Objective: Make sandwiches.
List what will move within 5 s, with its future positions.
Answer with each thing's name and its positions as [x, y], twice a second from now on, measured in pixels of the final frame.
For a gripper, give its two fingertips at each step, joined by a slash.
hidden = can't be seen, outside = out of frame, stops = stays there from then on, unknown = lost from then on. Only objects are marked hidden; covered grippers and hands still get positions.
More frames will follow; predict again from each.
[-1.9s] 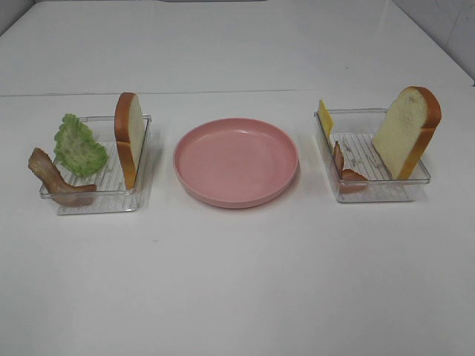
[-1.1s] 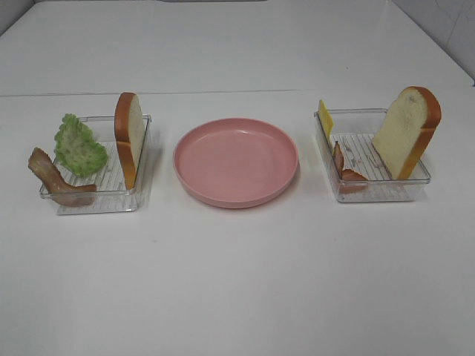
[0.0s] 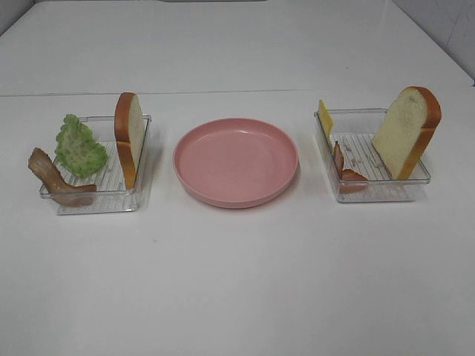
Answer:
white bread slice: [130, 140] [130, 140] [130, 140] [130, 140] [130, 140] [130, 140] [130, 140] [129, 141] [143, 128] [180, 94] [224, 117]
left gripper: outside outside outside outside [74, 89]/[138, 93] [86, 99]/[141, 102] [106, 115]/[147, 117] [114, 117]/[141, 120] [128, 101]/[147, 105] [156, 66]/[177, 68] [198, 94]/[217, 92]

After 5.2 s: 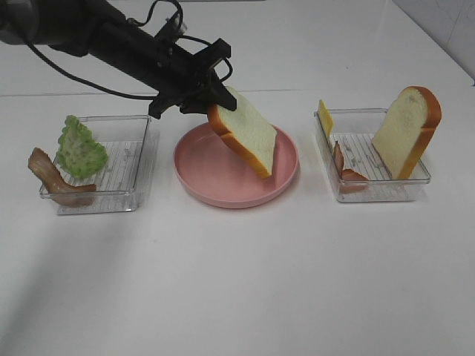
white bread slice: [243, 132] [249, 139] [251, 146] [243, 150] [236, 154] [232, 161] stops
left gripper: [216, 111]/[235, 108] [222, 120]/[241, 116] [222, 129]/[247, 121] [205, 137]/[253, 117] [195, 142]/[240, 129] [162, 112]/[210, 108] [106, 95]/[158, 95] [44, 91]/[100, 93] [38, 120]/[90, 125] [43, 130]/[88, 135] [48, 132]/[86, 138]

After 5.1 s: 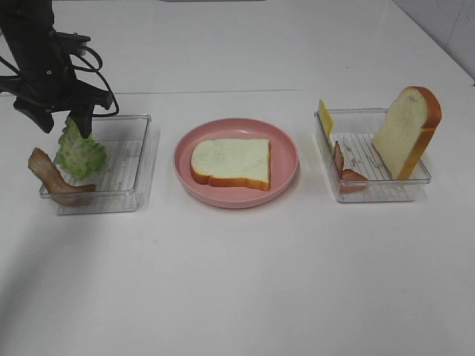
green lettuce leaf: [80, 148] [81, 150] [79, 149] [109, 69] [192, 44] [249, 107] [237, 146] [233, 149] [228, 151] stops
left gripper: [48, 133]/[85, 138] [57, 134]/[75, 137] [64, 133]/[69, 135] [94, 53]/[100, 54] [175, 29]/[180, 26] [237, 94]/[242, 90] [229, 134]/[235, 131] [184, 118]/[207, 113] [140, 101]/[179, 95] [86, 98]/[136, 95] [27, 103]/[84, 107]

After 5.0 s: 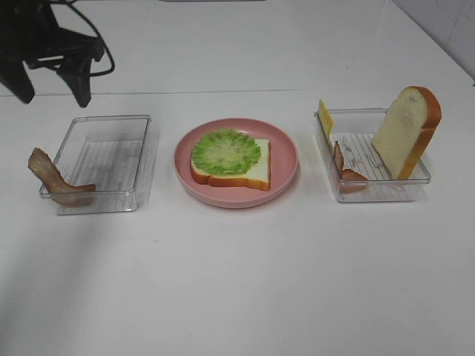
brown bacon strip: [58, 182] [58, 182] [58, 182] [58, 182] [58, 182] [65, 164] [92, 141] [162, 134] [233, 127] [248, 131] [234, 140]
left gripper: [27, 103]/[84, 107] [2, 154]/[55, 161] [9, 165]/[59, 167] [19, 171]/[61, 170] [35, 171]/[54, 172] [53, 153]/[59, 154] [84, 129]/[89, 130] [156, 124]/[161, 123] [227, 119]/[232, 115] [235, 127]/[240, 122] [210, 140]/[225, 131]

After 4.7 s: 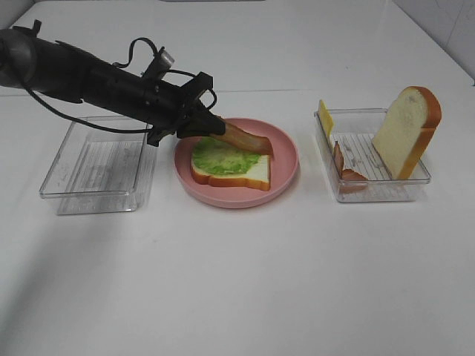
brown bacon strip: [237, 137] [230, 143] [229, 145] stops
left gripper: [220, 134]/[225, 130] [201, 145]/[224, 132] [153, 128]/[190, 116] [108, 110]/[156, 100] outside outside outside outside outside outside outside
right gripper: outside outside outside outside outside outside outside outside outside [421, 106]/[470, 114] [351, 121]/[397, 126]

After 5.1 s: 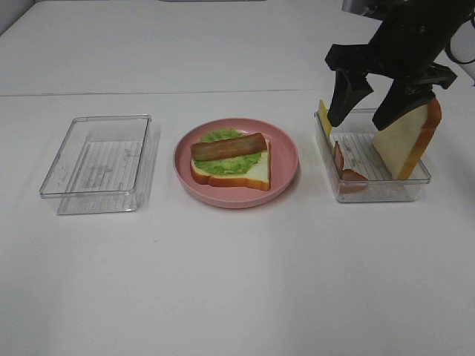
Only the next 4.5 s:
pinkish bacon strip: [347, 172] [347, 172] [347, 172] [346, 168] [291, 121] [230, 81] [183, 91] [199, 127] [222, 138] [226, 145]
right gripper: [332, 125]/[377, 129] [322, 150]/[360, 153] [323, 157]/[346, 159] [331, 150]/[337, 151] [287, 97]/[292, 101] [236, 52]/[240, 58] [188, 67]/[192, 73] [209, 113]/[214, 117] [240, 128]/[248, 132] [243, 133]/[263, 138]

